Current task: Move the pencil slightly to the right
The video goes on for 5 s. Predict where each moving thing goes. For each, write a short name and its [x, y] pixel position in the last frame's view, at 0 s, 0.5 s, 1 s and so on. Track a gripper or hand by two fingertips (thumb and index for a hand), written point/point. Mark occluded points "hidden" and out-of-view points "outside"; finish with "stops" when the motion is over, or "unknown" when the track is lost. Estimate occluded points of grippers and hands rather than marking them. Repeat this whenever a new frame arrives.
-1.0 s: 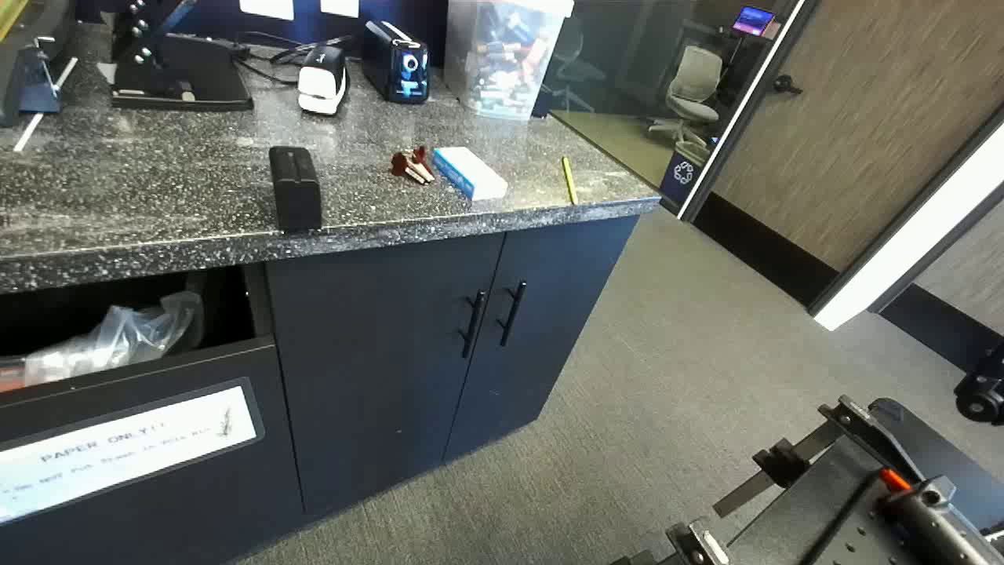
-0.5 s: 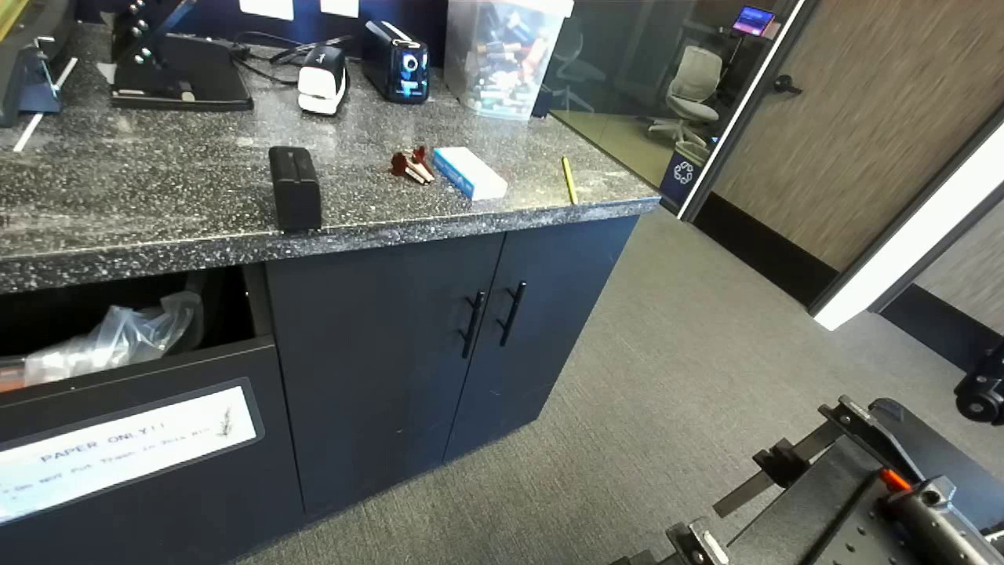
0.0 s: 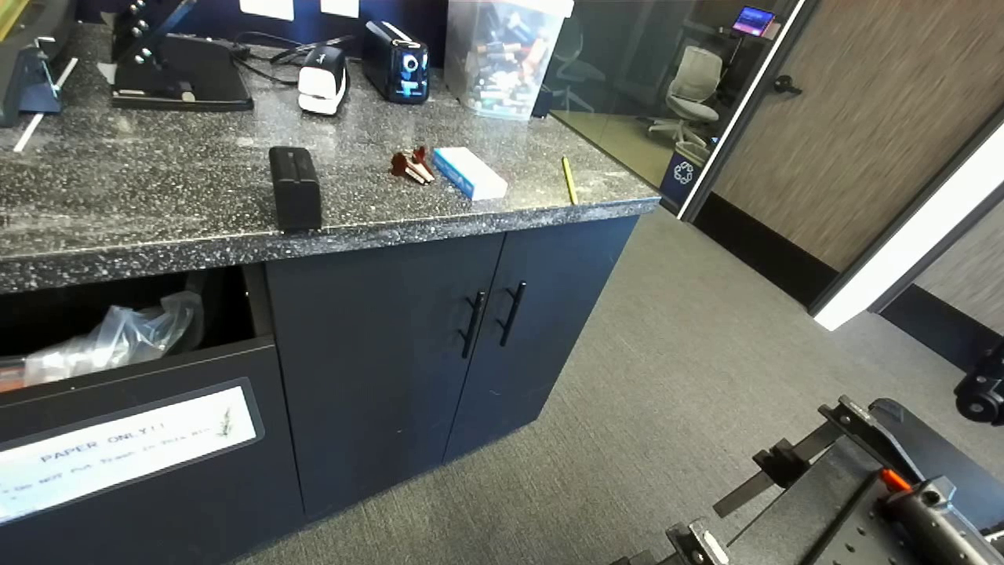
yellow pencil: [569, 180] [569, 180] [569, 180] [569, 180] [569, 180] [569, 180] [576, 173] [604, 145] [647, 140] [666, 167] [660, 175]
robot gripper: outside outside [642, 154]/[698, 163] [598, 170]/[651, 180] [561, 183]/[611, 190] [554, 188]/[585, 193] [571, 181]/[582, 183] [606, 153]/[615, 153] [652, 147]/[659, 146] [673, 174]/[681, 171] [668, 184]/[676, 181]

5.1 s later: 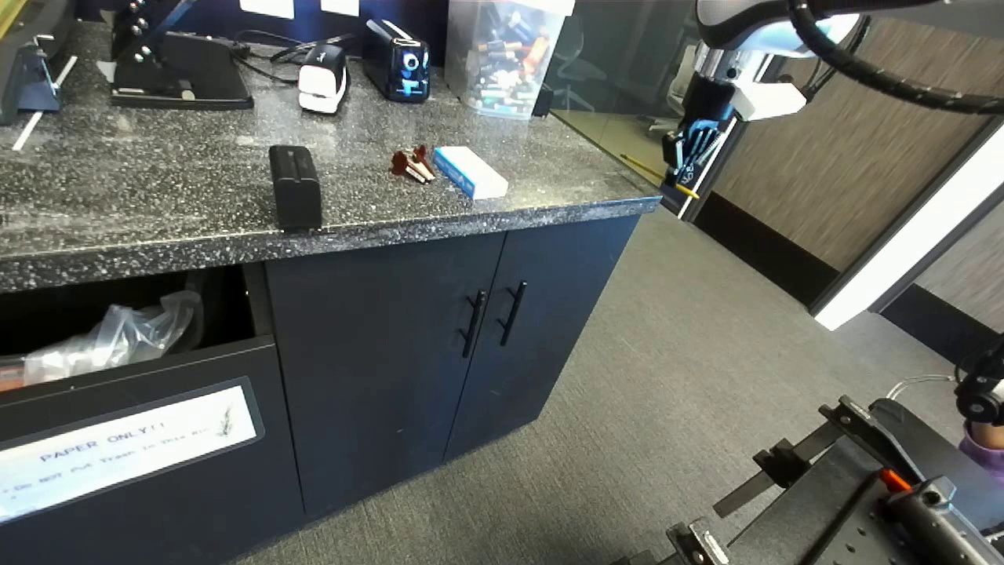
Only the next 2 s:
yellow pencil: [659, 176] [649, 183] [643, 189] stops
robot gripper: [667, 185]/[675, 182] [658, 193]/[664, 189] [656, 200]/[662, 196] [678, 209]/[695, 203] [708, 213]/[737, 209]
human hand: outside [998, 311]/[990, 341] [995, 295]/[981, 328] [1001, 290]/[988, 322] outside

